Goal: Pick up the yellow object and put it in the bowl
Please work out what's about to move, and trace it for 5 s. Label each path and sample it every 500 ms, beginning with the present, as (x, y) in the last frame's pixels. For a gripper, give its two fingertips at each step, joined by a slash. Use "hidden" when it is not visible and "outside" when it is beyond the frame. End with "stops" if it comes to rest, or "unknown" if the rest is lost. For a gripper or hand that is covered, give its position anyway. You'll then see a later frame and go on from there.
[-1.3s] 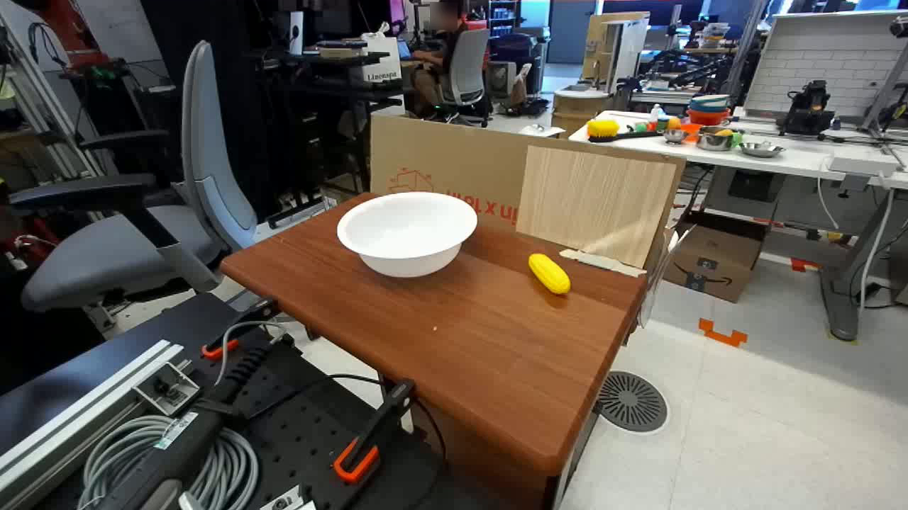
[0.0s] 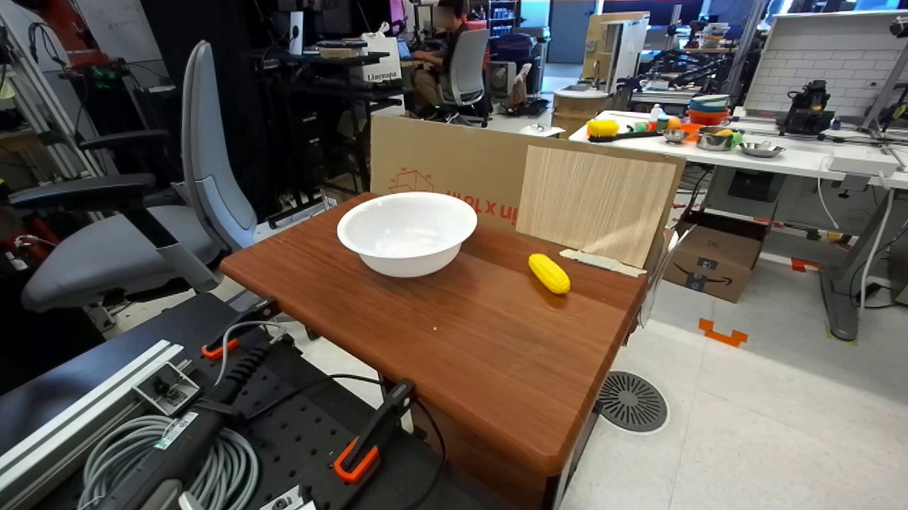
gripper: outside (359, 14)/(268, 5) (356, 52)/(231, 35) (389, 53)/(252, 30) (465, 47)/(358, 55) (562, 113)/(470, 126) (582, 154)/(510, 160) (604, 182)/(537, 190) (617, 237)/(549, 240) (596, 228)/(531, 231) (581, 262)/(518, 261)

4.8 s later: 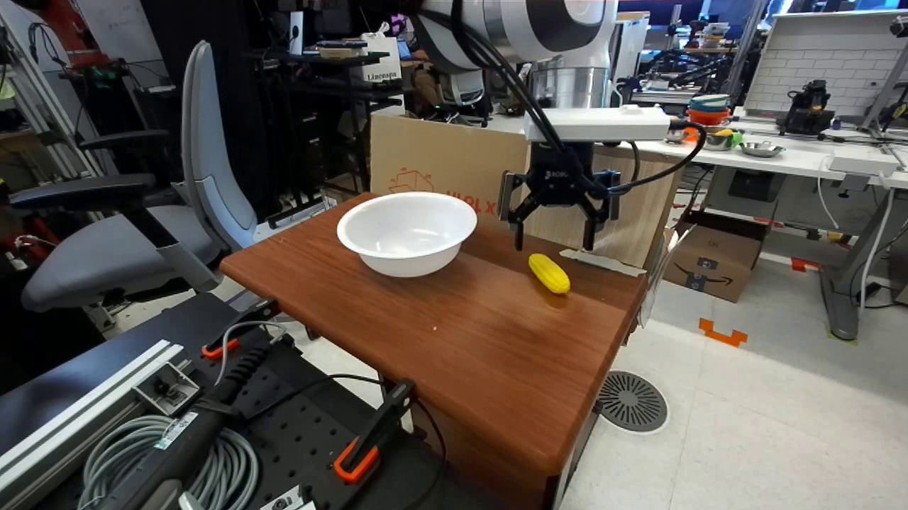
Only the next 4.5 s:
yellow toy corn: (549, 273) (549, 273) (553, 274) (552, 265) (486, 209) (424, 158) (421, 188) (417, 218) (411, 225) (405, 245)
gripper: (586, 246)/(523, 247) (581, 272)/(518, 270) (575, 278)/(540, 276) (577, 284)/(556, 283) (528, 210)/(508, 211) (430, 160)/(412, 162) (436, 200)/(417, 201) (428, 223)/(410, 225) (431, 222)/(404, 225) (445, 193)/(388, 200)

